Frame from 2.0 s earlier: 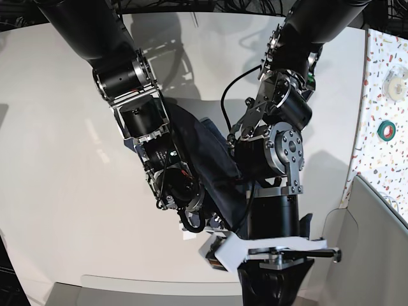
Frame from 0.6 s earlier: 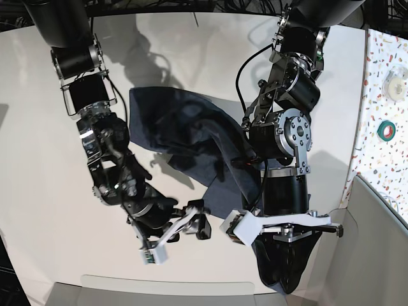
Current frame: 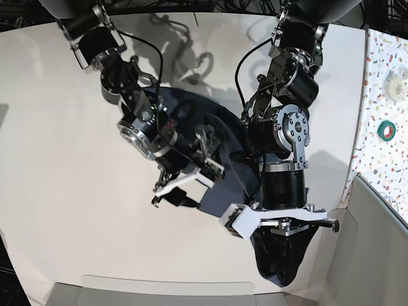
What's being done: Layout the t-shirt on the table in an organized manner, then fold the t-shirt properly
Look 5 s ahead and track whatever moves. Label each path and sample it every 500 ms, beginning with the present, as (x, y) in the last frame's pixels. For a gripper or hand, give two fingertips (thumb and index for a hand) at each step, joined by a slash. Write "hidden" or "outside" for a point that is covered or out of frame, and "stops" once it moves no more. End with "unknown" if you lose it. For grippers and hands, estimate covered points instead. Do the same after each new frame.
navy blue t-shirt: (220, 159) (220, 159) (222, 159) (224, 162) (228, 165) (233, 163) stops
left gripper: (215, 167)/(196, 205) (214, 175)/(192, 201) (245, 182)/(223, 210) (261, 180)/(243, 207) (270, 178)/(258, 199) (268, 175)/(258, 194) (271, 178)/(265, 191) (274, 175)/(269, 185) (269, 179)/(266, 185) (264, 182)/(262, 186) (258, 182)/(255, 186)
right gripper: (280, 285)/(285, 285) (282, 287)/(287, 287) (279, 289)/(284, 289) (267, 293)/(272, 293) (253, 300)/(257, 300) (259, 304)/(263, 304) (249, 304)/(254, 304) (240, 305)/(245, 305) (243, 305)/(248, 305) stops

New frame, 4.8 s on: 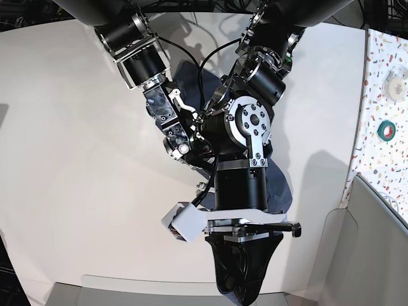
navy blue t-shirt: (231, 159) (231, 165) (232, 168) (233, 170) (229, 175) (224, 183) (218, 194) (212, 205) (220, 218) (284, 192) (308, 204)
left gripper: (261, 182)/(259, 186) (252, 182)/(249, 186) (247, 178)/(244, 182) (243, 173)/(240, 177) (221, 190)/(218, 193) (193, 219)/(190, 221) (162, 258)/(158, 260) (131, 298)/(127, 298) outside outside outside
right gripper: (244, 305)/(249, 305) (250, 304)/(254, 304) (254, 304)/(259, 304) (258, 304)/(263, 304) (258, 296)/(262, 296) (266, 281)/(271, 281) (290, 256)/(294, 256) (313, 232)/(317, 231) (358, 278)/(362, 277) (400, 300)/(401, 298) (393, 294)/(395, 292)

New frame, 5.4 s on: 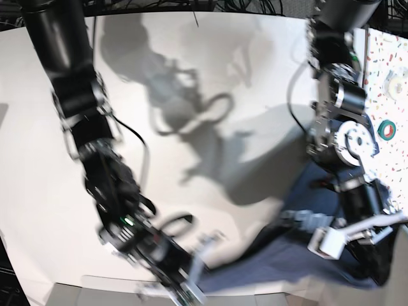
navy blue t-shirt: (316, 223) (255, 183) (248, 175) (249, 175) (247, 175) (247, 174) (246, 174) (245, 174) (245, 173) (241, 172) (235, 170)
left gripper: (201, 281)/(198, 285) (140, 217)/(137, 220) (128, 200)/(125, 204) (126, 192)/(124, 196) (128, 189)/(126, 193) (128, 187)/(126, 191) (128, 185)/(126, 189) (128, 182)/(125, 186) (127, 180)/(125, 184) (127, 177)/(124, 181) (126, 171)/(123, 175)
right gripper: (379, 284)/(382, 283) (329, 216)/(333, 216) (306, 192)/(310, 191) (292, 181)/(296, 181) (289, 182)/(293, 182) (289, 183)/(293, 183) (289, 184)/(293, 184) (289, 183)/(293, 183) (289, 183)/(293, 183) (281, 173)/(285, 173) (268, 157)/(272, 157)

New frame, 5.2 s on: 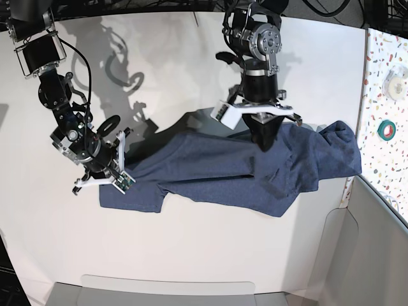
navy blue t-shirt: (233, 169) (228, 166) (223, 164) (219, 162) (216, 162) (215, 161) (210, 154) (207, 146) (205, 145) (200, 142) (196, 142)
left gripper: (126, 168)/(123, 172) (119, 156)/(117, 159) (113, 143)/(110, 147) (105, 136)/(103, 140) (97, 138)/(94, 141) (93, 137)/(91, 141) (93, 134)/(91, 138) (93, 133)/(91, 137) (84, 131)/(82, 135) (75, 122)/(73, 125) (46, 128)/(26, 150)
right gripper: (263, 151)/(266, 151) (264, 149)/(268, 149) (266, 147)/(269, 147) (265, 145)/(269, 145) (261, 146)/(264, 146) (255, 146)/(259, 146) (244, 91)/(253, 91) (256, 102)/(268, 101) (302, 152)/(314, 147) (309, 154)/(323, 150) (307, 154)/(322, 149)

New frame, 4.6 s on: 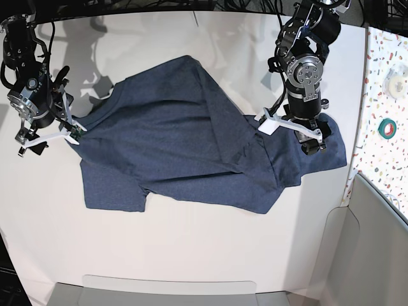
navy blue t-shirt: (199, 142) (195, 142) (195, 142) (195, 142) (195, 142) (189, 141) (164, 134) (156, 130) stops
left gripper: (74, 119)/(71, 123) (40, 131)/(14, 157) (86, 156)/(50, 176) (145, 135)/(115, 150) (167, 105)/(143, 119) (141, 85)/(127, 95) (93, 86)/(85, 92) (75, 99)/(69, 104) stops
right gripper: (307, 154)/(322, 149) (307, 154)/(322, 149) (324, 179)/(331, 178) (337, 145)/(347, 144) (337, 145)/(348, 144) (337, 143)/(347, 142) (330, 139)/(342, 139) (317, 134)/(329, 134) (322, 125)/(330, 126) (322, 116)/(327, 118) (316, 118)/(320, 121)

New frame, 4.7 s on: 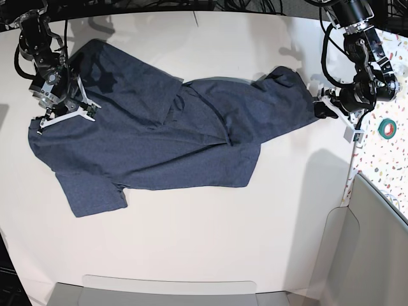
left gripper: (75, 102)/(69, 106) (75, 102)/(69, 107) (74, 105)/(68, 110) (74, 112)/(66, 118) (74, 116)/(64, 122) (75, 113)/(64, 120) (76, 111)/(64, 118) (76, 110)/(64, 117) (76, 109)/(64, 116) (76, 108)/(64, 115) (73, 115)/(62, 122)
right gripper: (316, 113)/(321, 117) (316, 120)/(319, 123) (318, 124)/(321, 128) (325, 124)/(328, 128) (326, 124)/(329, 129) (315, 124)/(319, 129) (304, 123)/(310, 129) (310, 125)/(315, 130) (309, 129)/(313, 134) (301, 137)/(304, 140) (320, 147)/(323, 152)
human hand: outside outside outside outside outside outside outside (393, 129)/(397, 120) (391, 132)/(393, 123) (388, 136)/(386, 127) outside

